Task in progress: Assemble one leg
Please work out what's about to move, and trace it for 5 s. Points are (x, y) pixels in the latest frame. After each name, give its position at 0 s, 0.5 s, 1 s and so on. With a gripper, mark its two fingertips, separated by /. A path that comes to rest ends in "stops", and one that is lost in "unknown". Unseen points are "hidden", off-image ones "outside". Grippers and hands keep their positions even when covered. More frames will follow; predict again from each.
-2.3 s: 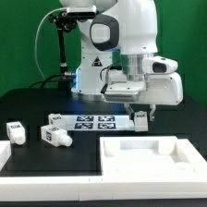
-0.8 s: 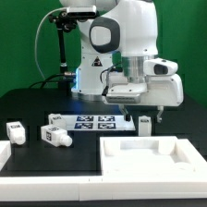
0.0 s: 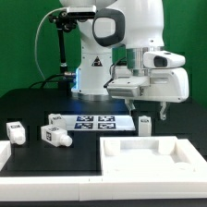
gripper: (160, 120)/(137, 117) (152, 106)/(138, 105) (145, 100)/(144, 99) (142, 92)/(154, 91) (136, 91)/(162, 88) (134, 96)/(163, 93) (145, 116)/(174, 114) (140, 117)/(169, 115) (139, 119)/(167, 118) (137, 119)/(165, 119) (135, 129)/(162, 129)

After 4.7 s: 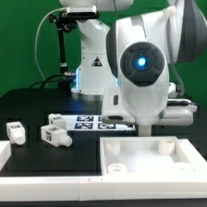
white table leg with tags: (145, 126) (146, 126) (153, 112) (159, 101) (164, 94) (173, 99) (175, 107) (176, 119) (181, 132) (186, 137) (187, 142)
gripper: (134, 125)/(161, 125) (136, 129)/(162, 129) (148, 117)/(161, 116) (152, 106)/(165, 105) (156, 98)/(170, 96) (159, 101)/(174, 98) (171, 105)/(187, 102) (168, 111)/(185, 109) (174, 130)/(192, 128) (183, 135)/(199, 132) (180, 133)/(197, 131)

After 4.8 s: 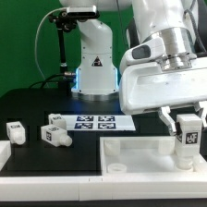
white table leg with tags: (188, 140) (184, 144) (182, 147) (183, 147) (182, 147) (181, 147) (179, 147) (181, 147) (182, 147) (185, 148) (187, 148)
gripper: (181, 134)/(197, 131) (179, 138)/(196, 136) (175, 143)/(191, 141) (168, 144)/(200, 140) (169, 142)/(205, 135) (159, 148)/(197, 140) (170, 146)/(188, 142) (174, 144)/(191, 143) (180, 143)/(191, 146) (173, 140)/outside (172, 141)/outside

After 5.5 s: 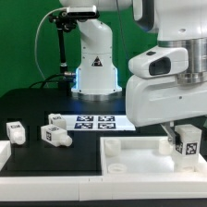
gripper: (176, 145)/(205, 139) (179, 143)/(198, 142) (184, 142)/(197, 146) (174, 141)/outside (170, 145)/outside (176, 146)/(205, 140) (179, 144)/(197, 143) (180, 143)/(193, 146) (171, 142)/(205, 146) (167, 147)/(205, 142) (171, 151)/(200, 141)

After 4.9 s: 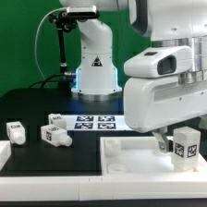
gripper: (171, 151)/(200, 140) (178, 148)/(194, 144) (176, 146)/(195, 145) (175, 144)/(191, 146) (178, 142)/(187, 147) (185, 142)/(187, 148) (176, 138)/(199, 150) (171, 142)/(205, 149) (173, 149)/outside (178, 150)/(196, 151) (177, 149)/(193, 151)

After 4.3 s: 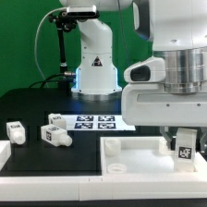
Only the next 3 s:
gripper: (178, 150)/(197, 151) (177, 149)/(194, 151) (178, 149)/(194, 151) (180, 147)/(194, 151) (188, 148)/(193, 154) (189, 148)/(190, 155) (190, 138)/(195, 151)

